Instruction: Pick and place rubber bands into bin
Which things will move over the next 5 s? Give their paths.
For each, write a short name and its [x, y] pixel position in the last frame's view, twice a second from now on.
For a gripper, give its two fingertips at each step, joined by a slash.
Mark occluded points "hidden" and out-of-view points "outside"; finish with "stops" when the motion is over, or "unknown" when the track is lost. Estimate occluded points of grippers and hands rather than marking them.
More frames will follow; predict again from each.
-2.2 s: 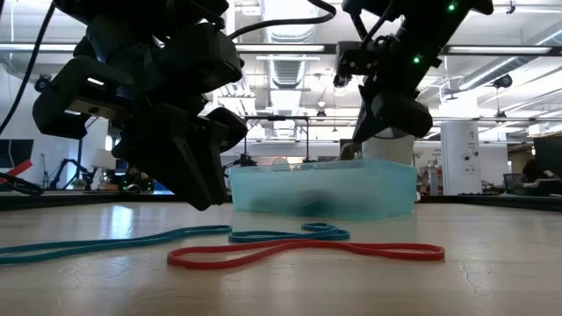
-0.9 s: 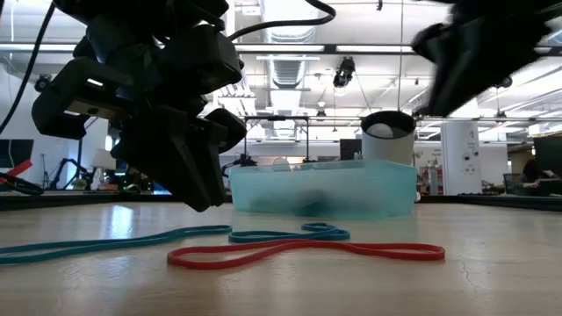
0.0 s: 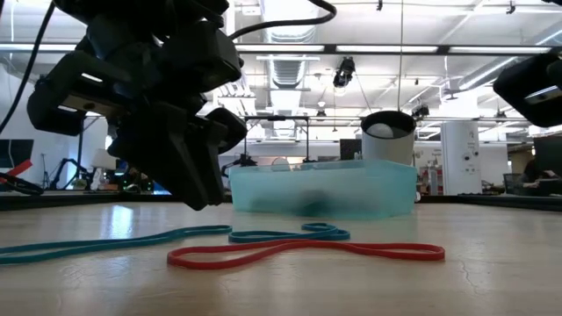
blue rubber band: [105, 244] [105, 244] [105, 244] [105, 244] [102, 242] [99, 240] [191, 196] [272, 143] [295, 137] [291, 153] [283, 165]
robot's left gripper: [216, 206]/[203, 207] [220, 205]/[212, 205] [217, 231]/[210, 234] [196, 247]/[191, 250] [170, 258]/[169, 258] [183, 245]/[183, 245] [239, 143]/[239, 143] [287, 83]/[287, 83] [293, 105]/[293, 105] [293, 129]/[294, 130] [289, 138]/[292, 142]
robot's right gripper: outside outside outside outside outside outside outside outside outside outside/[551, 173] outside/[550, 175]

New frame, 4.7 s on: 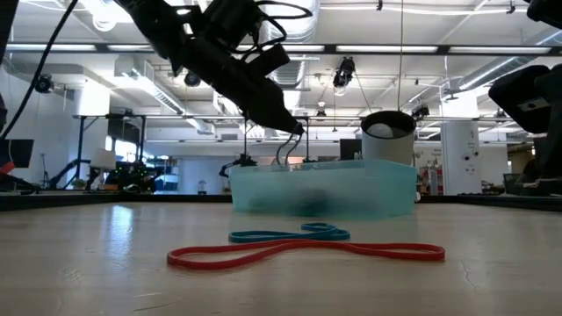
blue rubber band: [288, 157] [280, 170] hidden hidden hidden hidden hidden hidden hidden hidden hidden
robot's left gripper: [296, 129]/[299, 132] [283, 147]/[284, 151] [299, 135]/[300, 134] [276, 136]/[259, 131] [280, 188]/[254, 192] [304, 221]/[284, 230] [317, 214]/[302, 221] [314, 224]/[298, 232] [308, 230]/[291, 238] stops
robot's right gripper: outside/[550, 173] outside/[550, 175] outside/[550, 175] outside/[550, 175] outside/[550, 173] [557, 173]/[541, 173] [554, 175]/[539, 174] outside outside outside outside

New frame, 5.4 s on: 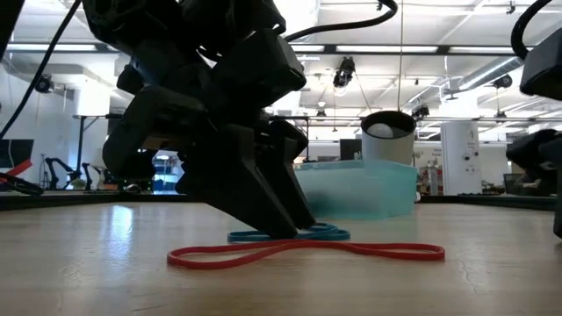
red rubber band: hidden hidden [553, 203] [535, 174] [481, 120] [419, 90] [392, 110] hidden hidden hidden hidden
robot's left gripper: [304, 232]/[287, 241] [303, 233]/[286, 242] [303, 233]/[285, 243] [302, 235]/[284, 244] [301, 235]/[283, 244] [301, 235]/[283, 244] [301, 235]/[283, 245] [301, 235]/[283, 245] [301, 235]/[284, 245] [301, 236]/[283, 245] [275, 252]/[257, 255]
robot's right gripper: outside outside outside [499, 135]/[499, 135] [448, 61]/[448, 61] [407, 9]/[407, 9] [377, 51]/[377, 51] [362, 103]/[362, 103] [352, 122]/[351, 120] [367, 101]/[365, 98] [429, 14]/[423, 18]

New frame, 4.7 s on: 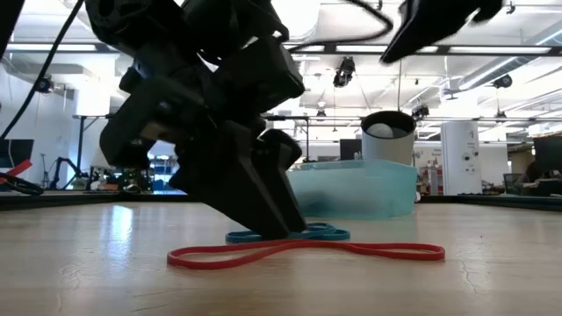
blue rubber band: [289, 233] [289, 233] [285, 233] [287, 232] [288, 231] [288, 231] [288, 231] [287, 231] [283, 231] [278, 224] [285, 199]
robot's left gripper: [291, 243]/[272, 250] [269, 256]/[255, 259] [259, 259]/[258, 259] [268, 231]/[268, 231] [275, 190]/[275, 190] [302, 189]/[294, 193] [306, 225]/[295, 235] [301, 247]/[292, 251] [294, 250]/[293, 250] [290, 231]/[290, 231] [297, 201]/[297, 201]
robot's right gripper: [384, 65]/[382, 65] outside outside outside outside outside outside outside outside stops

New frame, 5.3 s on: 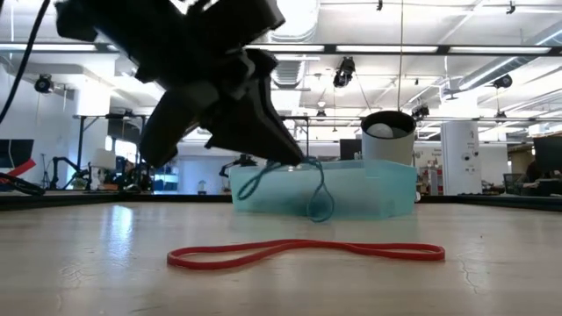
blue rubber band: [289, 184] [297, 145] [301, 149] [308, 150] hidden hidden hidden hidden hidden hidden hidden
red rubber band: [304, 253] [304, 253] [304, 253] [304, 253] [304, 253] [304, 253] [304, 253] [304, 253] [304, 253] [304, 253] [289, 249]
robot's left gripper: [297, 161]/[297, 161] [300, 111]/[300, 111] [304, 131]/[304, 131] [306, 136]/[307, 136] [307, 135]/[310, 139] [328, 116]/[327, 114] [338, 108]/[329, 105] [351, 185]/[344, 187] [340, 224]/[329, 228] [328, 264]/[318, 270] [310, 271]/[310, 271]

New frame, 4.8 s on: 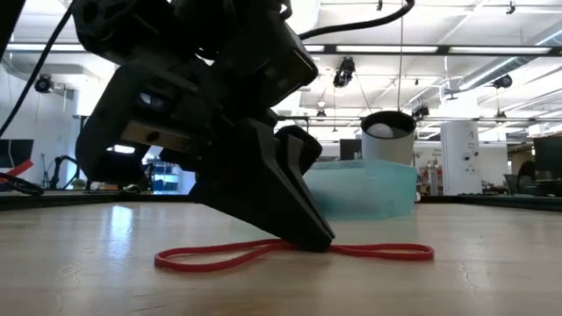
red rubber band: [292, 254] [284, 241] [284, 195] [292, 122] [305, 125] [303, 139] [306, 145] hidden hidden hidden hidden
robot's left gripper: [306, 282]/[306, 283] [304, 234]/[304, 234] [301, 157]/[301, 157] [299, 90]/[299, 90] [307, 86]/[307, 86] [309, 119]/[309, 119] [311, 124]/[312, 125] [317, 108]/[321, 111] [310, 45]/[313, 41] [276, 26]/[275, 22] [229, 27]/[226, 22]
robot's right gripper: outside outside outside outside outside outside outside outside outside outside [433, 25]/[429, 27]

